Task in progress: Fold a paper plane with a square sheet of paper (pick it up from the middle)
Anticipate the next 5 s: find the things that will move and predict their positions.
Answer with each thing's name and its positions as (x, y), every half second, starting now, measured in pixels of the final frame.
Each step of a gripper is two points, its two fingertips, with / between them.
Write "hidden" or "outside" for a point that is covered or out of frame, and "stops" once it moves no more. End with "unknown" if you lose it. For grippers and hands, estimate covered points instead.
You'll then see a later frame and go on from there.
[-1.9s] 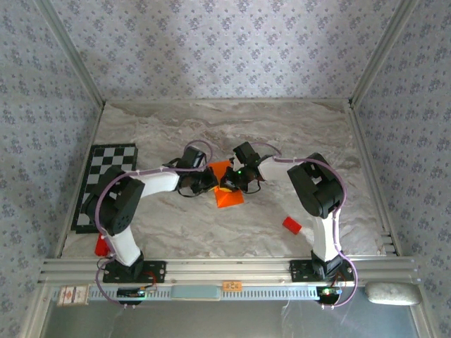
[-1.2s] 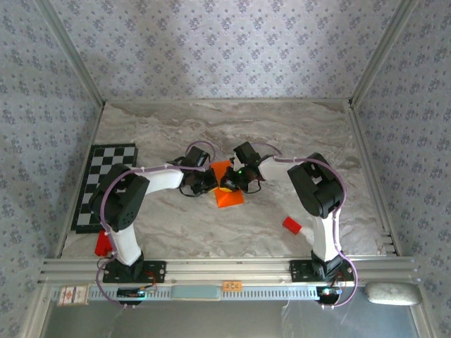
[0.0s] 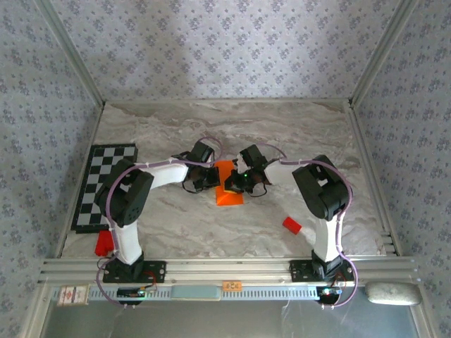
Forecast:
robot's left gripper: (218, 185)/(218, 185) (218, 183)/(218, 183) (221, 195)/(222, 194) (222, 199)/(222, 198) (221, 202)/(221, 202) (213, 206)/(213, 206) (219, 201)/(219, 201) stops

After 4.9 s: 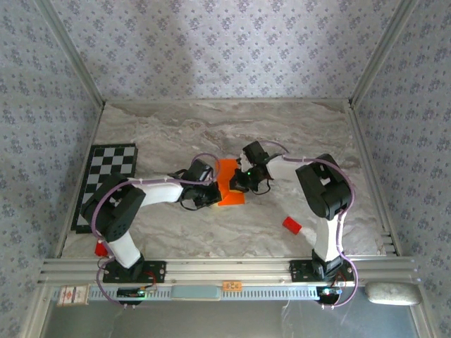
orange folded paper: (230, 182) (230, 182) (230, 182) (230, 182) (230, 182) (230, 182) (229, 182) (229, 182) (229, 182) (228, 180) (226, 171)
robot's left gripper: (219, 201)/(219, 201) (220, 201)/(220, 201) (220, 201)/(220, 201) (221, 199)/(221, 199) (227, 195)/(228, 195) (220, 203)/(221, 203) (220, 188)/(225, 186) (220, 182)/(221, 182) stops
robot's right gripper: (231, 189)/(231, 189) (244, 179)/(244, 180) (243, 173)/(243, 173) (233, 184)/(234, 184) (234, 184)/(234, 184) (234, 185)/(234, 185) (232, 170)/(236, 172) (235, 178)/(243, 182) (232, 183)/(239, 187) (230, 183)/(236, 187) (228, 183)/(230, 185)

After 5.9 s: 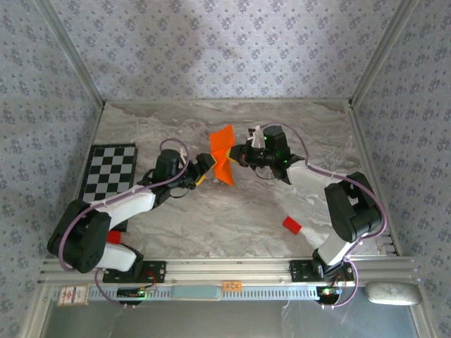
orange folded paper: (223, 154) (218, 149) (219, 149) (217, 152) (202, 154) (190, 159) (200, 170) (204, 173) (204, 173) (209, 178) (219, 186)
robot's left gripper: (205, 175)/(215, 162) (213, 164)/(218, 154) (214, 160)/(217, 155) (215, 160)/(215, 159) (198, 160)/(198, 160) (189, 166)/(189, 166) (209, 177)/(217, 177) (199, 171)/(217, 164) (164, 186)/(182, 172) (164, 189)/(182, 174) (185, 189)/(198, 177)
robot's right gripper: (226, 155)/(226, 155) (222, 149)/(222, 149) (223, 152)/(224, 152) (225, 155)/(227, 158) (246, 147)/(260, 152) (259, 148)/(276, 152) (272, 151)/(288, 157) (243, 161)/(258, 164) (203, 170)/(216, 171) (204, 175)/(215, 176) (220, 185)/(231, 186)

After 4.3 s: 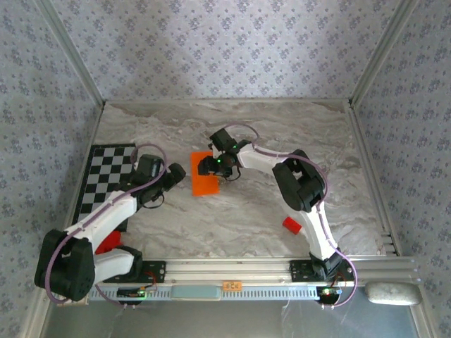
orange folded paper: (204, 173) (216, 184) (222, 188) (223, 187) (223, 187) (223, 185) (223, 184) (223, 184) stops
robot's left gripper: (162, 188)/(180, 173) (174, 189)/(190, 175) (198, 198)/(208, 189) (209, 205)/(215, 199) (214, 203)/(219, 198) (214, 194)/(217, 191) (216, 191)/(216, 191) stops
robot's right gripper: (202, 173)/(214, 174) (218, 186)/(229, 188) (219, 181)/(230, 182) (223, 184)/(233, 185) (223, 184)/(233, 186) (223, 184)/(233, 186) (222, 181)/(234, 184) (227, 175)/(242, 169) (218, 200)/(228, 183) (218, 203)/(226, 187) (218, 199)/(223, 190)

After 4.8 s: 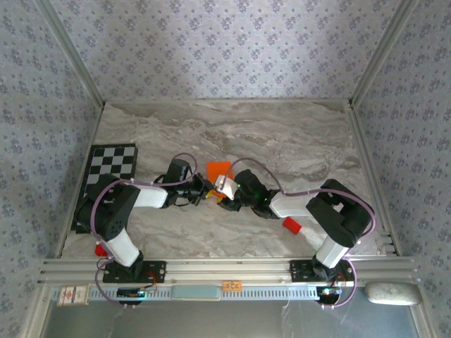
orange folded paper: (221, 182) (220, 182) (219, 182) (216, 185) (214, 189) stops
robot's left gripper: (215, 189)/(215, 189) (215, 190)/(215, 190) (214, 191)/(215, 190) (200, 179)/(205, 172) (210, 178)/(212, 176) (211, 181)/(211, 181) stops
robot's right gripper: (219, 199)/(224, 189) (217, 200)/(221, 191) (218, 197)/(219, 195) (216, 202)/(216, 202) (213, 206)/(214, 206) (214, 204)/(214, 203) (221, 197)/(221, 197) stops

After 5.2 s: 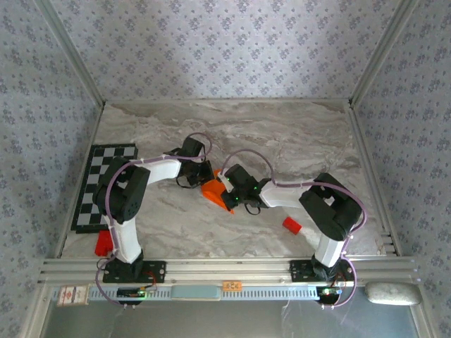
robot's left gripper: (212, 180)/(212, 180) (212, 180)/(212, 180) (212, 180)/(212, 180) (213, 180)/(213, 180) (213, 180)/(213, 180) (199, 169)/(200, 167) (207, 189)/(209, 188) (215, 190)/(215, 189) (212, 193)/(213, 193) stops

